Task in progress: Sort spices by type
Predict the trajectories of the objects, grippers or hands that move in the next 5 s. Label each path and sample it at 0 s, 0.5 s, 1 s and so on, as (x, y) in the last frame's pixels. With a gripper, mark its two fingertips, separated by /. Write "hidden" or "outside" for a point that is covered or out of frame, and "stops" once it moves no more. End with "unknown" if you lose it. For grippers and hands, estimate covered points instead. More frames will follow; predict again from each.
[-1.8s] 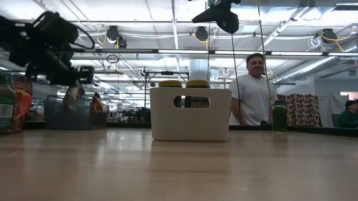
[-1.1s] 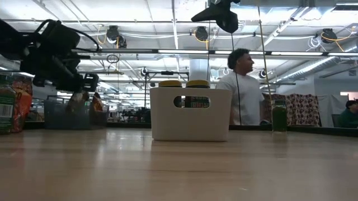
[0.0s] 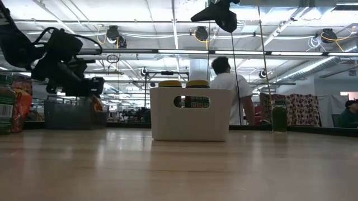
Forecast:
robot's left gripper: (90, 94)/(94, 94) (94, 90)/(103, 88) (94, 81)/(104, 78) (116, 46)/(122, 39) (129, 38)/(133, 30) (140, 35)/(143, 26) (142, 30)/(142, 18) (141, 28)/(139, 16) (141, 30)/(140, 18) (141, 33)/(142, 23) (140, 35)/(143, 25)
robot's right gripper: outside/(191, 18) outside/(191, 18) outside/(191, 18) (188, 14)/(194, 29) outside/(197, 17) outside/(231, 6) outside outside outside outside outside

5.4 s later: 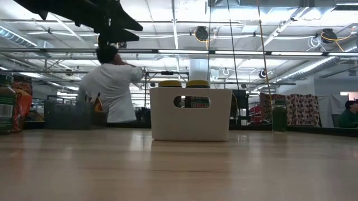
orange taco seasoning packet: hidden hidden hidden hidden (194, 2) (183, 23) hidden hidden hidden hidden hidden
robot's left gripper: (139, 37)/(143, 28) (139, 37)/(143, 28) (139, 37)/(143, 28) (139, 37)/(143, 28) (139, 38)/(142, 28) (139, 38)/(143, 28) (134, 51)/(138, 42) stops
robot's right gripper: outside outside outside outside outside (181, 23)/(181, 23) (162, 67)/(163, 67) (168, 95)/(168, 95) (173, 97)/(173, 97) (169, 96)/(174, 97) (172, 86)/(177, 88)

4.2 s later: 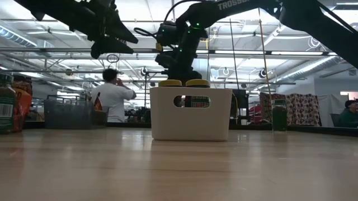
robot's left gripper: (134, 51)/(138, 41) (134, 50)/(138, 40) (134, 54)/(138, 44) (143, 72)/(146, 68) (157, 107)/(157, 108) (166, 116)/(166, 120) (165, 127)/(164, 132) (170, 135)/(170, 138) (164, 141)/(164, 142) (159, 124)/(159, 124) (158, 83)/(158, 83)
robot's right gripper: (170, 96)/(172, 96) (168, 95)/(173, 97) (177, 66)/(181, 70) (193, 54)/(197, 58) (222, 23)/(226, 26) (254, 16)/(260, 19) (275, 38)/(281, 42) (273, 36)/(279, 41) (273, 33)/(279, 38) (274, 30)/(280, 36) (270, 30)/(275, 35)

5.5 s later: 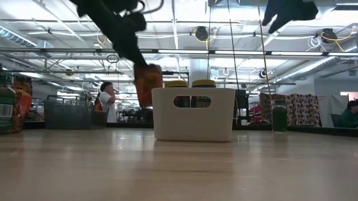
orange taco seasoning packet: (149, 85) (111, 78) (85, 76) (69, 78) (66, 90) (60, 102) (61, 103) (70, 104) (75, 104) (78, 106) (81, 107)
robot's left gripper: (145, 66)/(145, 66) (110, 58)/(110, 58) (86, 58)/(86, 58) (73, 59)/(73, 59) (67, 75)/(67, 75) (60, 85)/(60, 85) (61, 84)/(61, 84) (76, 83)/(76, 83) (78, 84)/(78, 84) (82, 87)/(82, 87) (85, 88)/(87, 88)
robot's right gripper: (264, 26)/(269, 32) (252, 17)/(257, 24) (250, 15)/(254, 23) (249, 15)/(253, 22) (247, 15)/(251, 23) stops

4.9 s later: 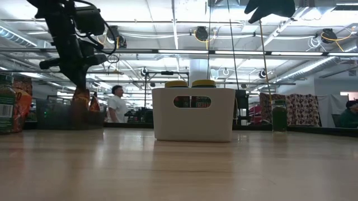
orange taco seasoning packet: (18, 104) (18, 104) (18, 104) (18, 104) (18, 104) (19, 105) (19, 105) (19, 105) (36, 88) (52, 71) (61, 64)
robot's left gripper: (84, 89)/(84, 89) (84, 88)/(89, 88) (80, 76)/(88, 75) (33, 72)/(40, 70) (23, 68)/(29, 66) (13, 76)/(19, 75) (8, 82)/(13, 80) (12, 82)/(12, 82) (26, 69)/(26, 69) (48, 49)/(48, 49) (61, 42)/(61, 42)

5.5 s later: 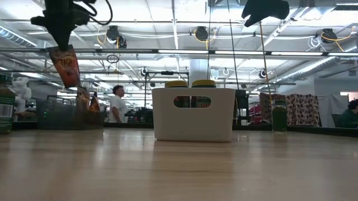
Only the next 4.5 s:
orange taco seasoning packet: (65, 66) (66, 77) (66, 89) (67, 100) (68, 107) stops
robot's left gripper: (62, 50)/(62, 50) (64, 59)/(64, 59) (65, 72)/(65, 72) (67, 84)/(67, 84) (70, 91)/(70, 91) (70, 91)/(74, 91) (65, 90)/(71, 91) (73, 75)/(78, 75) (92, 57)/(96, 53) (128, 29)/(129, 22)
robot's right gripper: (242, 18)/(245, 25) (242, 18)/(245, 25) (242, 18)/(245, 25) (242, 18)/(245, 25) (241, 18)/(244, 24) (241, 18)/(244, 24) (237, 14)/(240, 21) (235, 11)/(238, 19) (223, 1)/(226, 10) (205, 4)/(208, 12)

